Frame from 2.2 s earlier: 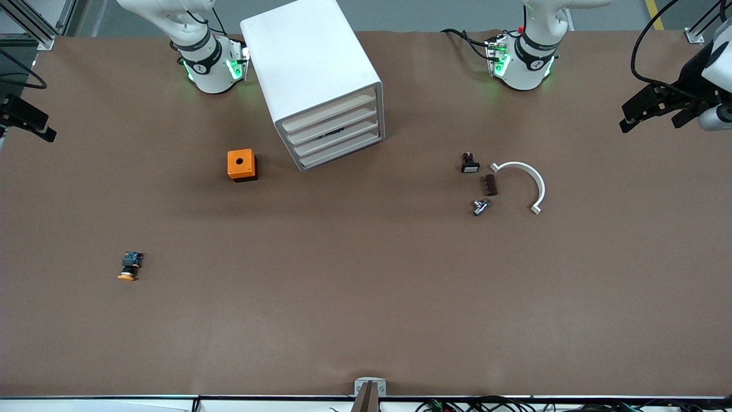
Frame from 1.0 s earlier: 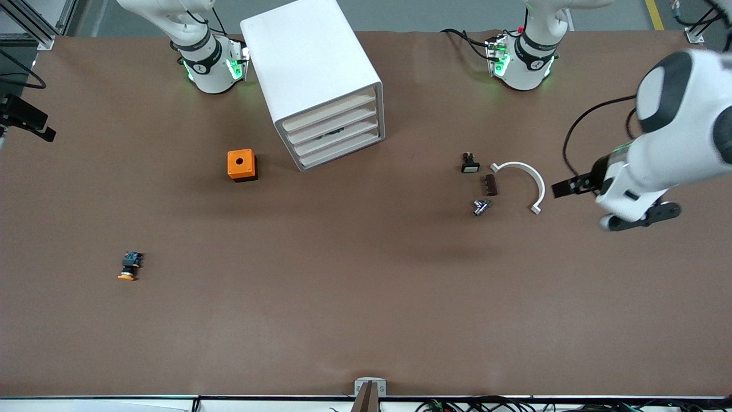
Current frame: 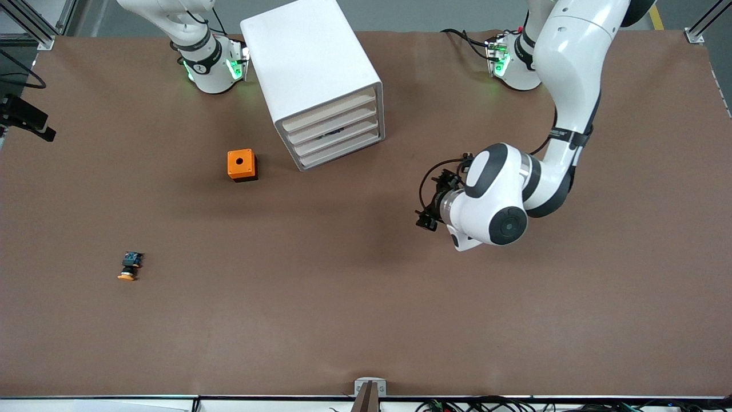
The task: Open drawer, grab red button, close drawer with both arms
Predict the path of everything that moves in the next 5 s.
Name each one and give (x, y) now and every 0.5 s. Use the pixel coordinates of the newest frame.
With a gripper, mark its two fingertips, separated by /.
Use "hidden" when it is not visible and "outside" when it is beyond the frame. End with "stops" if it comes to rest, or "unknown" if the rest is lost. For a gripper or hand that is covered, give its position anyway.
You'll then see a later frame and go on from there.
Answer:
white drawer: (323, 102) (323, 102) (323, 102) (323, 102) (323, 102) (323, 102) (325, 109) (329, 120) (342, 142) stops
red push button: hidden hidden hidden hidden hidden hidden hidden (335, 138) (348, 159) stops
robot's left gripper: (417, 211)/(431, 180) (378, 192)/(381, 162) (359, 167)/(356, 146) (349, 147)/(346, 128) (342, 140)/(338, 123) (338, 132)/(335, 119) (335, 124)/(334, 120) (348, 154)/(347, 151) (360, 175)/(360, 170) (373, 204)/(371, 179) (419, 235)/(420, 201)
robot's right gripper: (3, 134)/(52, 137) outside/(48, 137) (13, 147)/(59, 150) (35, 177)/(78, 180) (39, 180)/(82, 183) (49, 178)/(90, 185) (96, 173)/(131, 190) (186, 165)/(217, 188) (257, 150)/(284, 175) (310, 139)/(332, 163) (335, 146)/(354, 170)

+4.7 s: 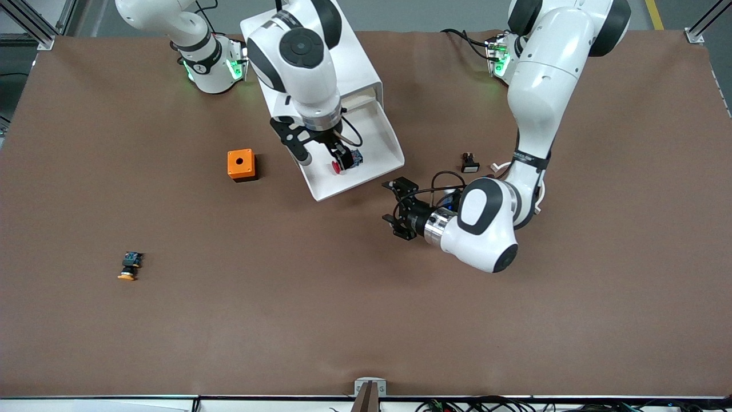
white drawer: (342, 143) (342, 143) (342, 143) (342, 143) (342, 143) (342, 143) (335, 131) (323, 104) stops
red push button: (348, 161) (348, 161) (348, 161) (350, 165) (342, 170) (273, 203) (179, 242) (148, 265) (152, 268) (159, 269) (159, 271)
robot's left gripper: (384, 215)/(384, 185) (436, 239)/(440, 205) (458, 243)/(475, 212) (454, 246)/(478, 221) (417, 238)/(445, 220) (376, 205)/(405, 192) (345, 181)/(374, 169) (325, 152)/(353, 140) (320, 143)/(348, 131) (344, 186)/(372, 170) (420, 238)/(450, 219)
robot's right gripper: (323, 142)/(343, 166) (337, 149)/(356, 172) (339, 151)/(357, 173) (346, 156)/(355, 167) (340, 161)/(349, 172) (272, 191)/(285, 201) (178, 233)/(193, 238) (144, 257)/(159, 259) (153, 263)/(167, 264) stops

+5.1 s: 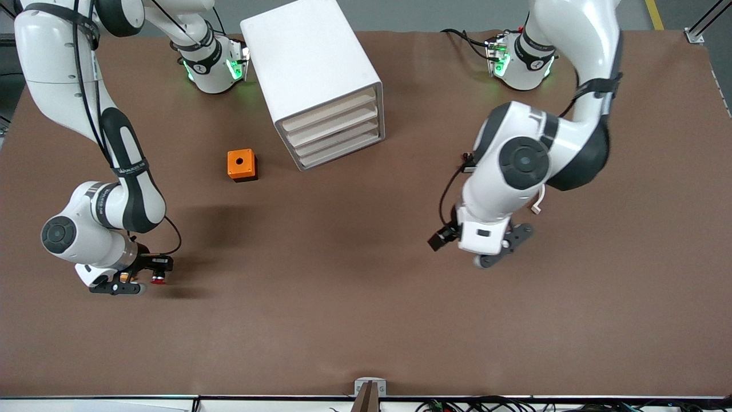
robot's left gripper: (438, 245)/(468, 223) (519, 238)/(551, 214) (600, 193)/(640, 174) (626, 135)/(672, 125) (613, 119)/(661, 113) (614, 116)/(664, 117) (612, 115)/(662, 116) (613, 115)/(664, 116) (619, 113)/(671, 112) stops
robot's right gripper: (155, 267)/(169, 267) (154, 268)/(169, 269) (145, 268)/(174, 270) (128, 261)/(159, 262) (87, 225)/(123, 225) (52, 193)/(94, 192) (60, 189)/(101, 191) (39, 182)/(83, 184) (25, 165)/(70, 168) (13, 141)/(59, 143) (13, 128)/(59, 130)

